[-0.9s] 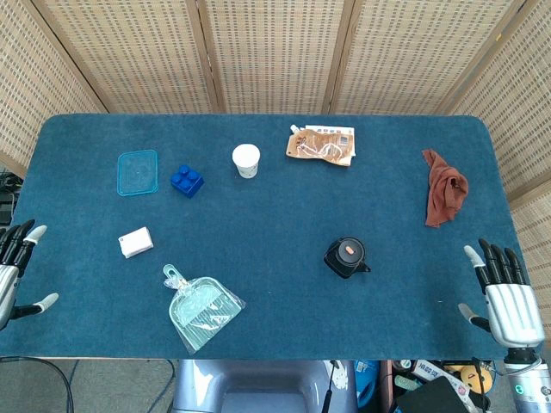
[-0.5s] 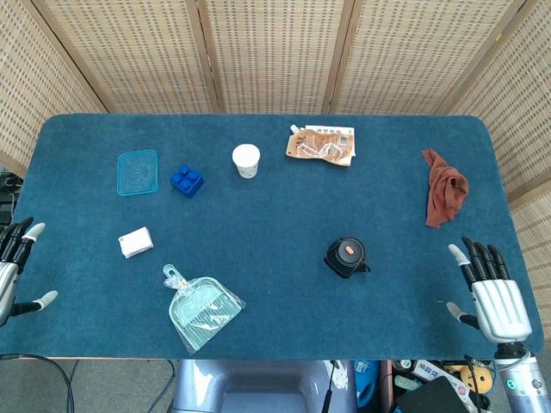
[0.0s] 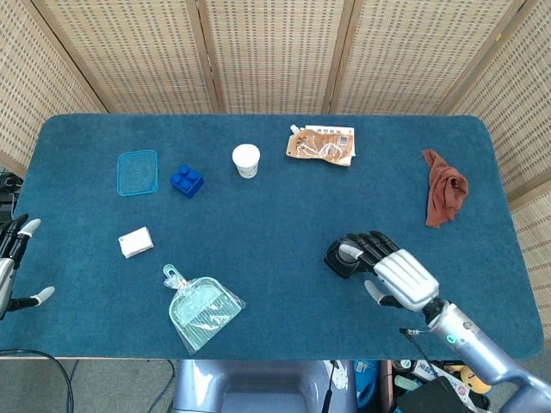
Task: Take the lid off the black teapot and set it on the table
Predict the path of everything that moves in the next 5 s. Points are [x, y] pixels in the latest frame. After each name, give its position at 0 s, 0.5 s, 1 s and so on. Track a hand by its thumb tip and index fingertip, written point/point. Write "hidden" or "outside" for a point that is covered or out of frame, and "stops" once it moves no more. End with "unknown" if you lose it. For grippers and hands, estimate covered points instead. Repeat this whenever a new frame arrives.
black teapot: [347, 257] [347, 257] [347, 257] [352, 260] [369, 268] [377, 274] stops
black teapot lid with orange knob: [350, 250] hidden [350, 250] [355, 254] [371, 264] [379, 268] stops
left robot hand: [53, 288]/[40, 220] [54, 287]/[40, 219] [56, 287]/[43, 220] [57, 287]/[44, 220] [58, 289]/[47, 222] [62, 290]/[52, 223] stops
right robot hand: [366, 282]/[340, 247] [331, 262]/[307, 233] [323, 269]/[301, 244] [331, 283]/[308, 260] [352, 305]/[328, 281] [365, 315]/[335, 290] [379, 282]/[359, 254] [380, 272]/[368, 248] [379, 274]/[372, 257] [382, 276]/[376, 262] [383, 275]/[379, 264]

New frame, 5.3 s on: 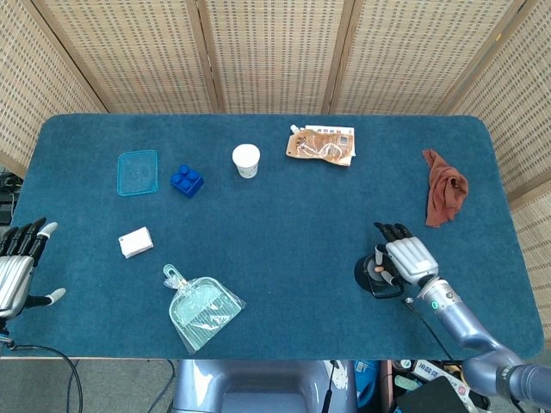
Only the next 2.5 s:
black teapot lid with orange knob: [379, 268] [379, 268] [365, 254] [327, 264] [331, 266] [335, 265]
right robot hand: [382, 272]/[379, 264] [382, 272]/[379, 266] [368, 256]/[366, 250] [331, 265]/[327, 260] [337, 277]/[318, 248] [362, 272]/[338, 222]

